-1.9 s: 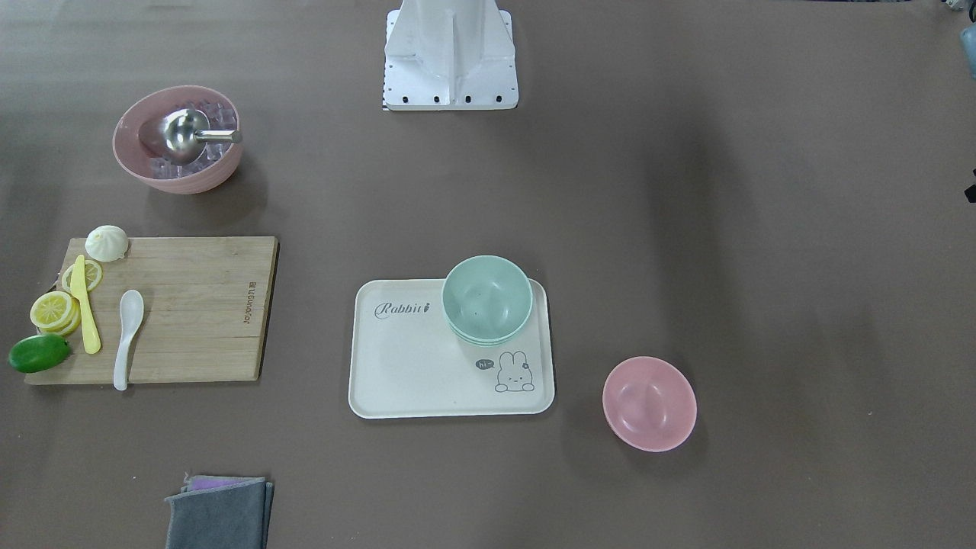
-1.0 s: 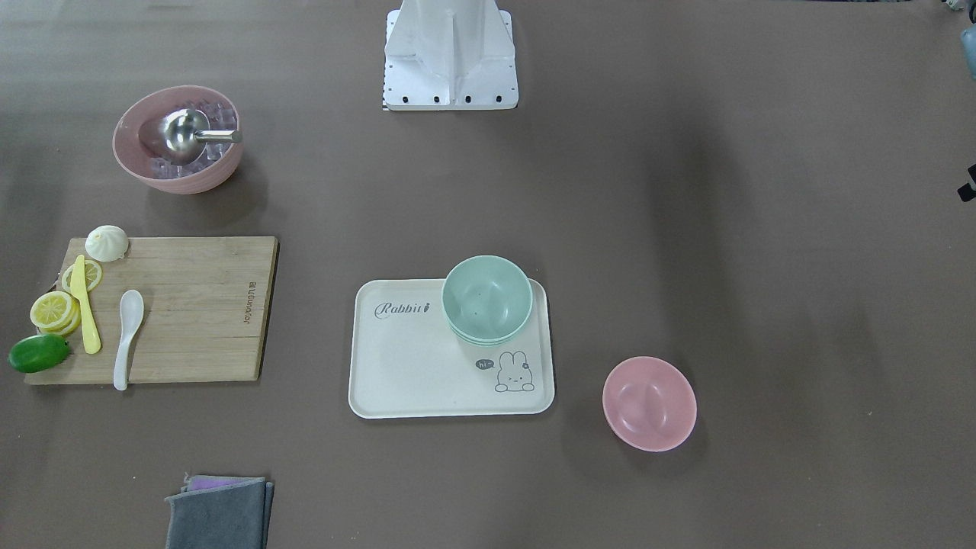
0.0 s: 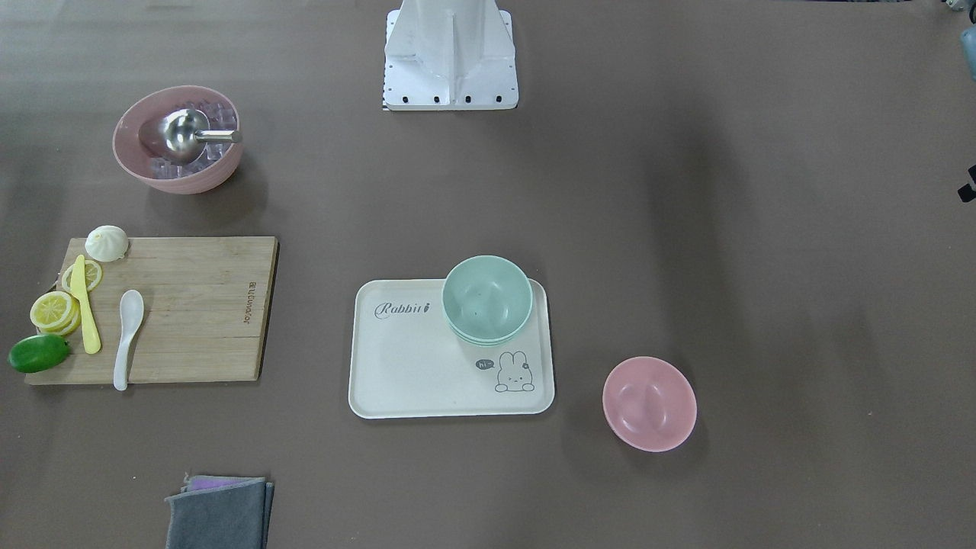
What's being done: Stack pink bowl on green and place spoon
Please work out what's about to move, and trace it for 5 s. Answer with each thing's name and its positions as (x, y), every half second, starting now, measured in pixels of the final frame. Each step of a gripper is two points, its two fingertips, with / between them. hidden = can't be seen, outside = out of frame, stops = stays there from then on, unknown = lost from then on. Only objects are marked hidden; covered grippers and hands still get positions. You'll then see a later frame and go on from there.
robot's left gripper: outside/(962, 198) outside/(963, 199) outside/(964, 200) outside/(964, 201) outside/(964, 201) outside/(964, 201) outside/(964, 202) outside/(964, 202) outside/(963, 202) outside/(963, 223) (906, 302)/(843, 291)

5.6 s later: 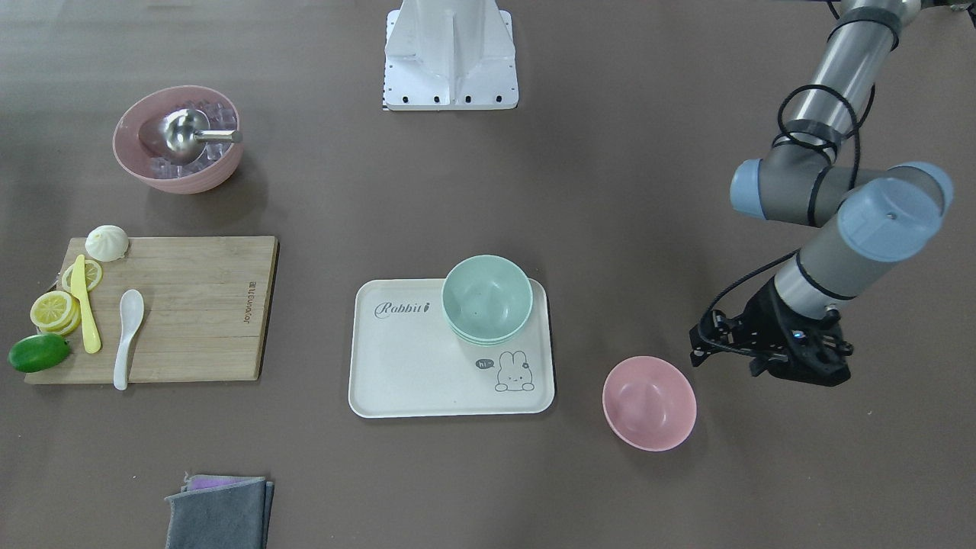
small pink bowl: (650, 404) (650, 404) (650, 404) (653, 405) (666, 406) (677, 406) (684, 402) (679, 398) (675, 394) (672, 389) (670, 384)
robot's left gripper: (752, 371)/(698, 361) (705, 383)/(660, 380) (701, 391)/(663, 391) (693, 394)/(671, 394) (687, 396)/(685, 397) (726, 401)/(724, 401) (725, 397)/(723, 397) (716, 389)/(714, 389) stops
robot's right gripper: outside outside outside outside (23, 268)/outside (108, 287)/(46, 283) (135, 334)/(75, 331) (150, 342)/(94, 340) (151, 345)/(109, 343) (153, 344)/(115, 343) (144, 346)/(126, 345)

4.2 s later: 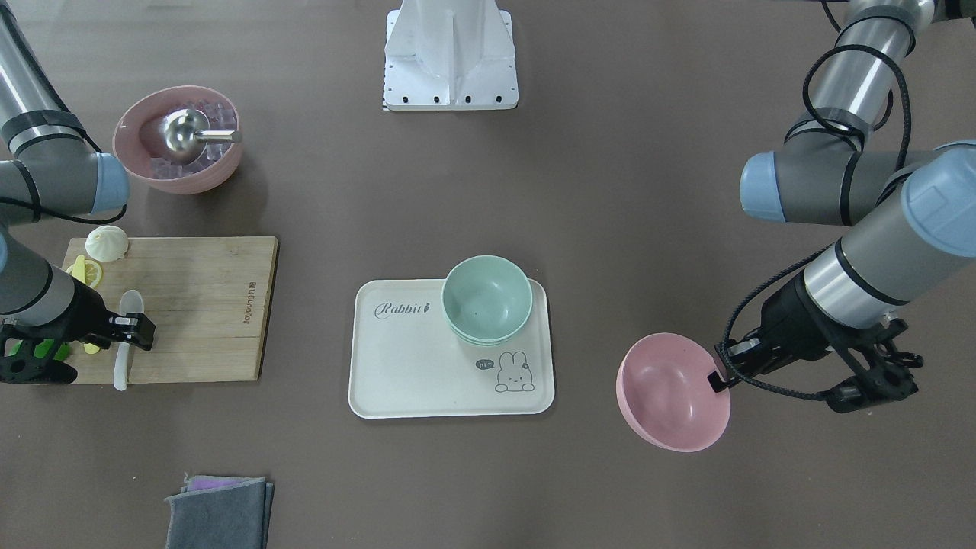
small pink bowl: (673, 392) (671, 387) (670, 382) (668, 377) (576, 328) (512, 295) (502, 292) (493, 290) stops
white spoon: (128, 334) (130, 339) (131, 343) (133, 348) (157, 350) (175, 349) (180, 344) (185, 339) (189, 335) (213, 330) (299, 321)
robot's left gripper: (716, 386)/(714, 386) (716, 387)/(714, 387) (718, 387)/(716, 387) (710, 371)/(708, 372) (610, 318)/(608, 318) (541, 291)/(539, 291) (525, 286)/(524, 286) (524, 288)/(522, 288) (526, 289)/(522, 289) (550, 294)/(512, 296) (602, 310)/(551, 315)
robot's right gripper: (152, 344)/(112, 343) (148, 345)/(123, 344) (141, 350)/(129, 350) (145, 360)/(133, 360) (170, 366)/(159, 365) (189, 360)/(177, 360) (195, 355)/(182, 354) (199, 350)/(187, 350) (200, 349)/(188, 349) (209, 343)/(197, 342) (264, 325)/(252, 325)

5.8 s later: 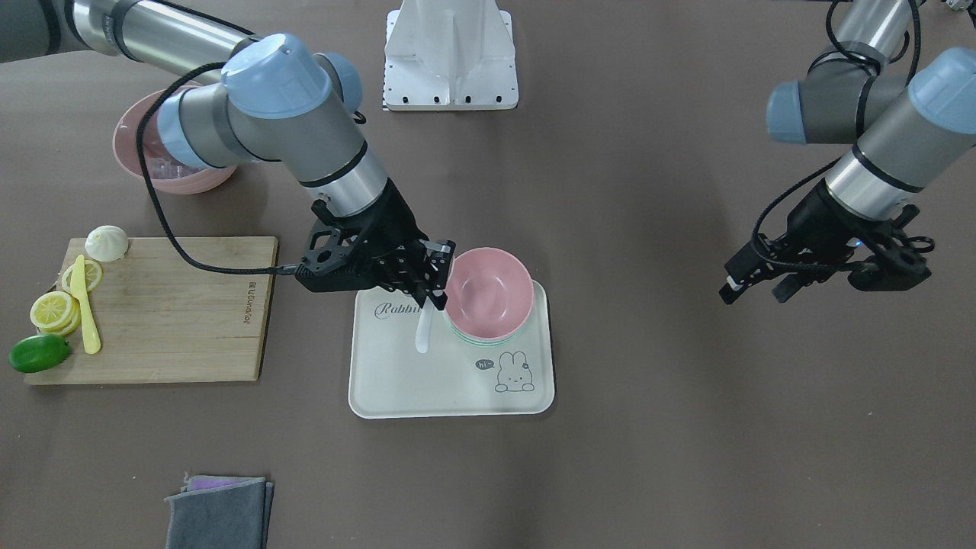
white spoon: (429, 307) (461, 315) (491, 323) stops
robot's left gripper: (775, 300)/(726, 300) (838, 288)/(787, 287) (842, 288)/(790, 287) (886, 283)/(833, 282) outside/(920, 262) outside/(942, 249) outside/(952, 251) outside outside outside outside
robot's right gripper: (445, 309)/(433, 310) (490, 320)/(477, 321) (504, 310)/(455, 312) (332, 320)/(266, 323) (68, 317)/outside outside outside stops

